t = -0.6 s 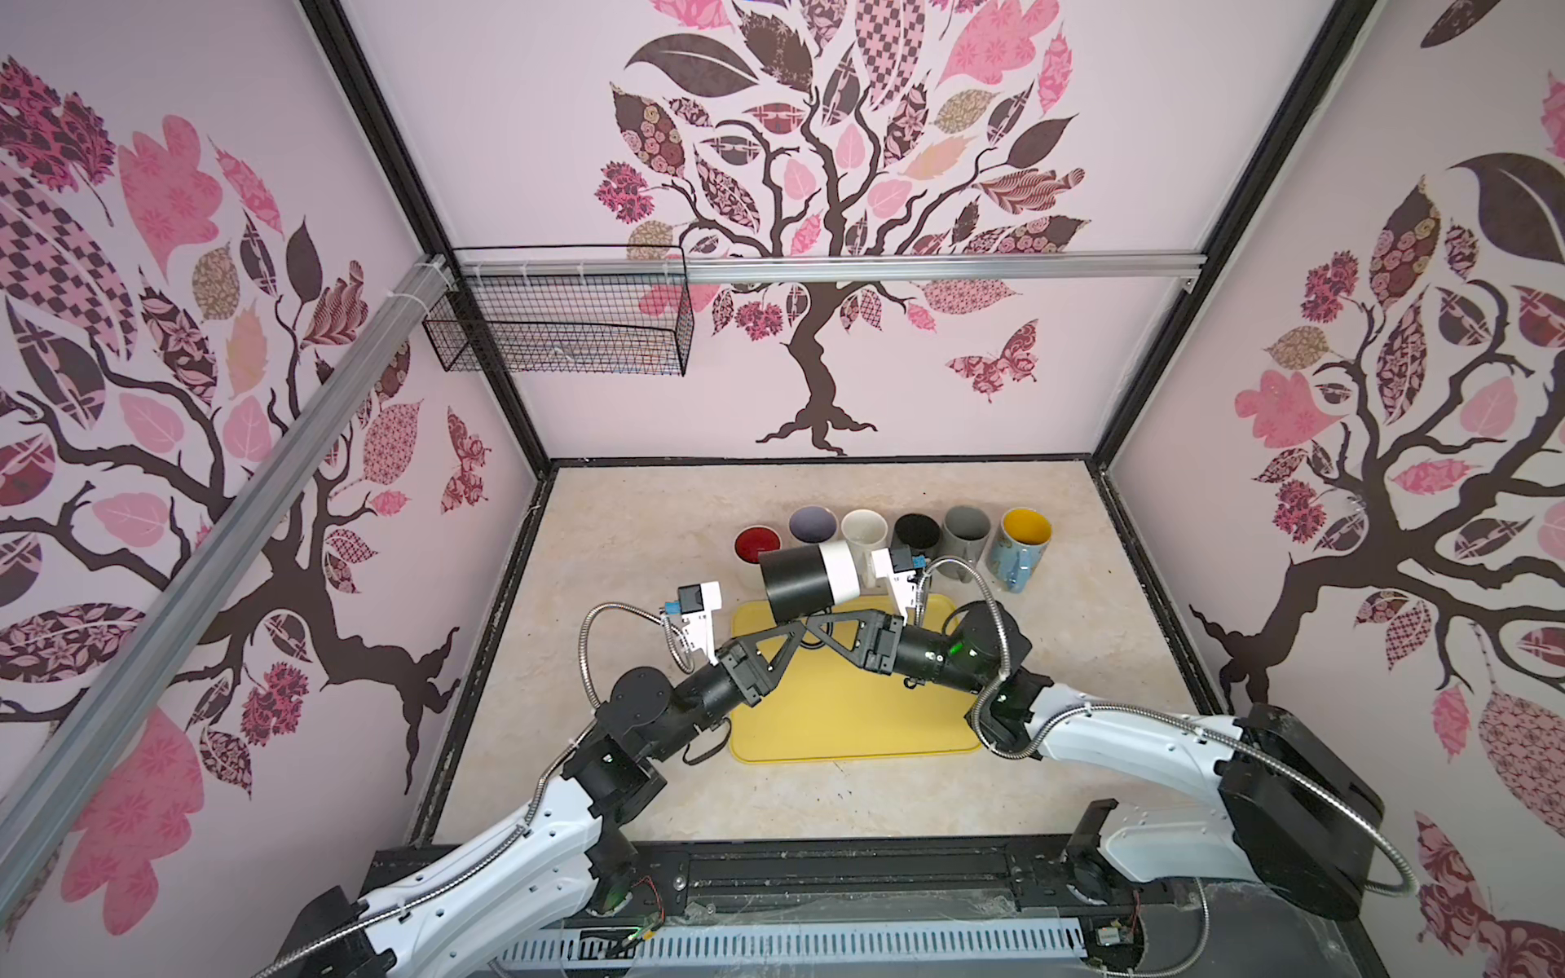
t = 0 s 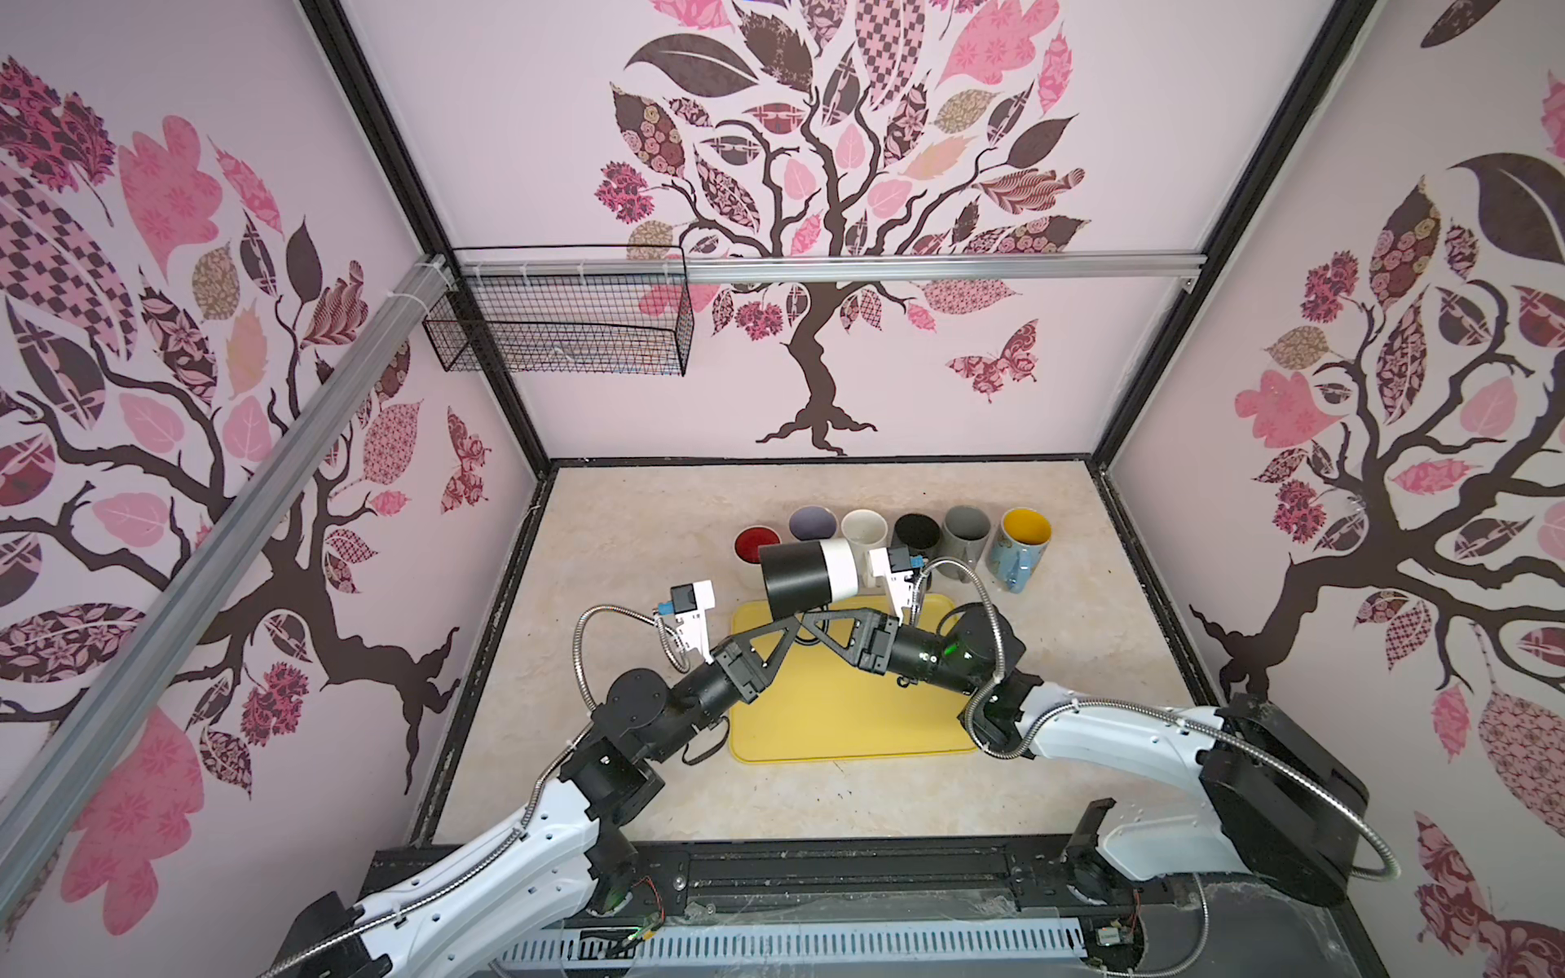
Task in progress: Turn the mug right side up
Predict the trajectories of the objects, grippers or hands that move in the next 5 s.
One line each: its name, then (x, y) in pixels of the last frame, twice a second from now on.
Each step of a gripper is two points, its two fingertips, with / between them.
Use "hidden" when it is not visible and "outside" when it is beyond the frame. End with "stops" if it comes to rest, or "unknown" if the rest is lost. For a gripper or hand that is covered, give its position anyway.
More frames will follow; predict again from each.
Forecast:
black and white mug: (809, 579) (808, 582) (807, 584) (801, 586) (800, 588) (800, 586) (766, 570) (713, 546) stops
left gripper: (792, 621)/(800, 628) (789, 623)/(796, 631) (786, 625)/(793, 633) (781, 628)/(789, 633) (788, 627)/(795, 633) (789, 624)/(797, 632) (760, 605)/(769, 611) (715, 574)/(727, 576) (699, 553)/(713, 555) stops
right gripper: (802, 623)/(809, 614) (798, 630)/(805, 619) (793, 637)/(800, 625) (798, 631)/(805, 620) (800, 630)/(807, 619) (800, 628)/(807, 617) (811, 635)/(823, 625) (831, 650)/(850, 638) (861, 643)/(876, 635) (879, 635)/(894, 628) (883, 634)/(897, 626)

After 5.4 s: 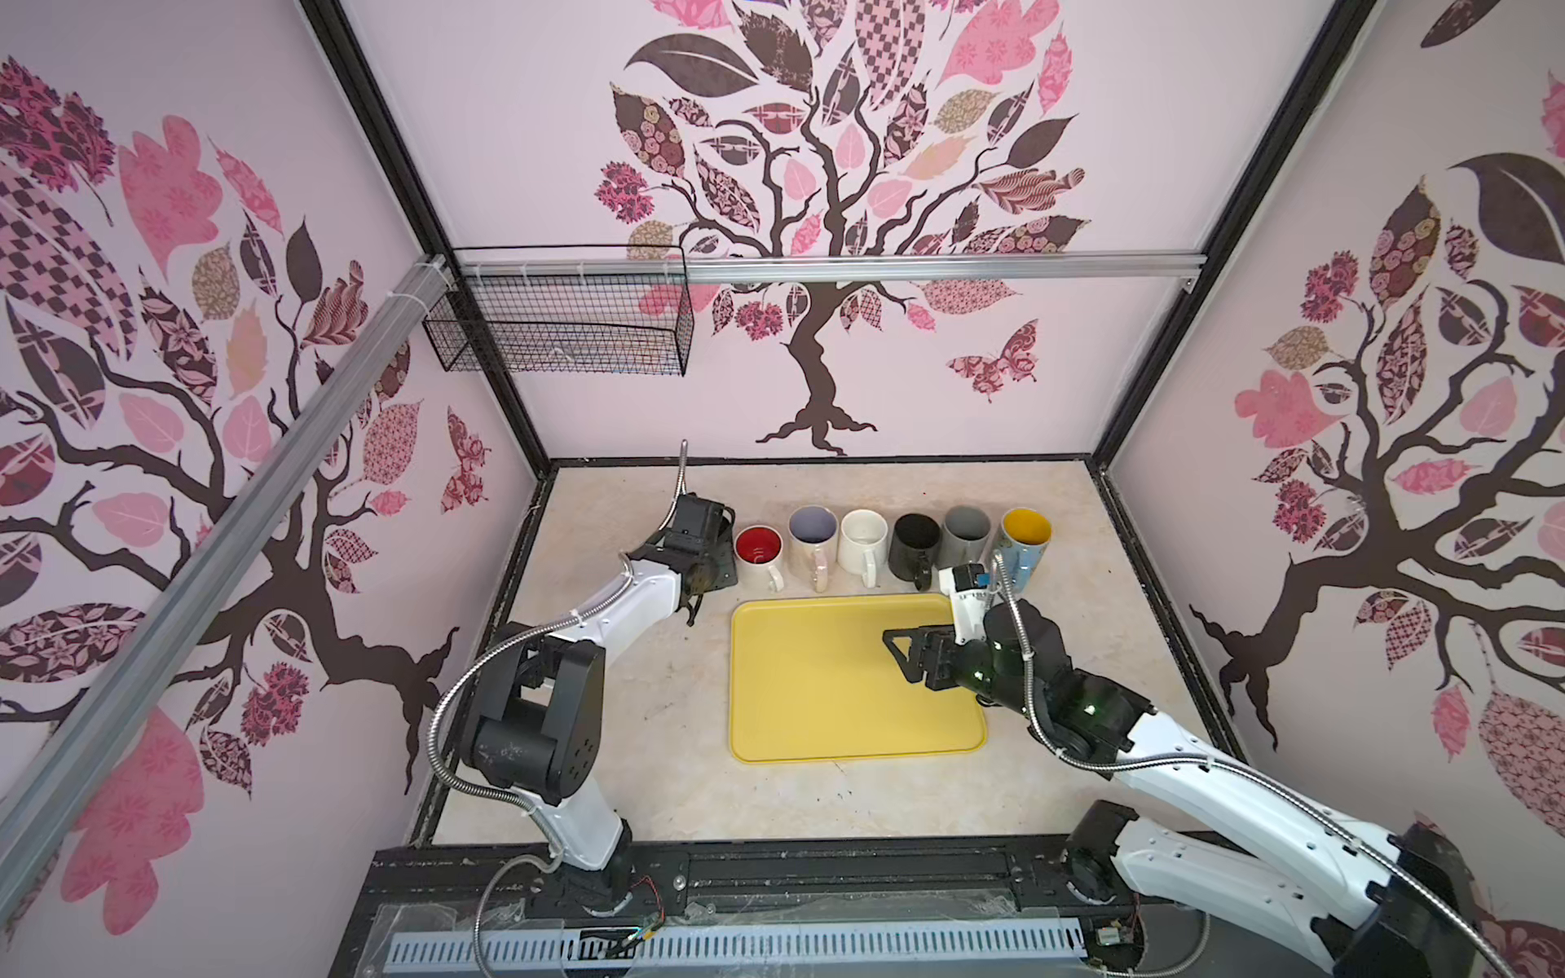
left gripper: (704, 565)/(719, 567) (709, 570)/(724, 572) (714, 577)/(729, 579) (705, 577)/(725, 579) (659, 578)/(705, 574) (614, 579)/(685, 570) (589, 586)/(659, 575) stops
right gripper: (883, 636)/(897, 628) (878, 638)/(893, 631) (878, 640)/(893, 633) (883, 637)/(899, 631) (895, 633)/(919, 629) (907, 628)/(939, 628) (911, 628)/(956, 628) (927, 606)/(983, 614) (998, 580)/(1076, 584) stops

